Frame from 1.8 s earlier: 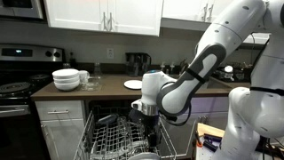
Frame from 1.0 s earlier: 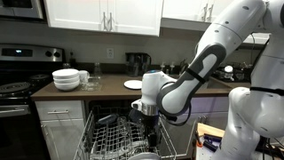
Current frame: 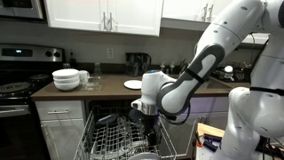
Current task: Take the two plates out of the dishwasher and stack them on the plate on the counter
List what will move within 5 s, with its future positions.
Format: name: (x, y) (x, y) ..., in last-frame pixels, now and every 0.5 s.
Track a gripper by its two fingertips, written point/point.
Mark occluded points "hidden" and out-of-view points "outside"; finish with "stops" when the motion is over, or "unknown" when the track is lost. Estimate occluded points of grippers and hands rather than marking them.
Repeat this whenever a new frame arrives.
white plate: (145, 158) (145, 158) (145, 158) (145, 158) (144, 158) (143, 157) (143, 155) (144, 147) (143, 131) (142, 120) (141, 114)
gripper: (146, 136)/(150, 149) (142, 134)/(146, 147) (140, 141)/(143, 155) (139, 145)/(142, 158) (139, 149)/(141, 158) (140, 153)/(140, 155) (141, 153)/(141, 154) (143, 141)/(144, 142) (143, 122)/(143, 123) (141, 115)/(141, 116) (140, 107)/(141, 108)

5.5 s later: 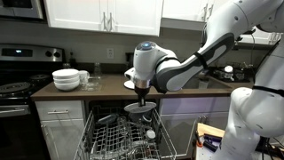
white plate: (140, 107) (140, 104) (139, 101) (140, 94) (142, 92) (142, 92) (141, 89) (142, 85) (139, 83) (137, 83) (135, 84)
gripper: (140, 105)/(140, 106) (140, 104)/(140, 105) (139, 100)/(139, 101) (140, 94)/(140, 95) (141, 93)/(141, 94) (142, 94)/(141, 94) (141, 91)/(141, 92) (142, 87)/(142, 88) (140, 84)/(140, 84) (135, 84)/(135, 84) (136, 85)/(136, 86)

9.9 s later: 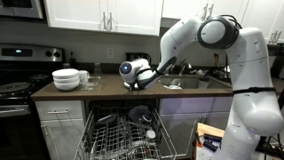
gripper: (134, 83)/(133, 87) (134, 83)/(133, 88) (132, 80)/(130, 87) (131, 83)/(131, 89) (133, 87)/(133, 94) (133, 86)/(134, 96) (130, 98)/(132, 109) (129, 111)/(133, 123) (131, 117)/(136, 129) (133, 123)/(138, 134) (132, 129)/(138, 141)

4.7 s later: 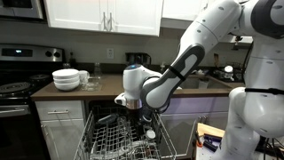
white plate: hidden hidden hidden hidden hidden hidden (149, 158) (148, 158) (145, 157) (143, 152) (139, 138)
gripper: (133, 125)/(138, 137) (132, 133)/(137, 146) (133, 142)/(138, 155) (135, 147)/outside (136, 151)/outside (137, 155)/outside (138, 158)/outside outside (139, 157)/(139, 158) (139, 146)/(140, 147) (137, 131)/(137, 132)

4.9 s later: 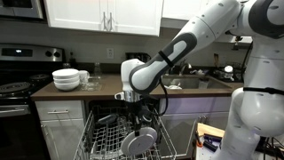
white plate: (139, 141) (138, 128) (137, 121) (137, 113) (137, 109) (137, 110) (137, 108) hidden hidden hidden (135, 87)
gripper: (137, 135)/(137, 136) (136, 125)/(136, 125) (134, 119)/(134, 120) (134, 113)/(134, 114) (135, 109)/(135, 110) (135, 111)/(135, 112) (135, 109)/(135, 110) (137, 105)/(137, 106) (138, 95)/(138, 96) (139, 88)/(139, 89) (139, 89)/(139, 90)

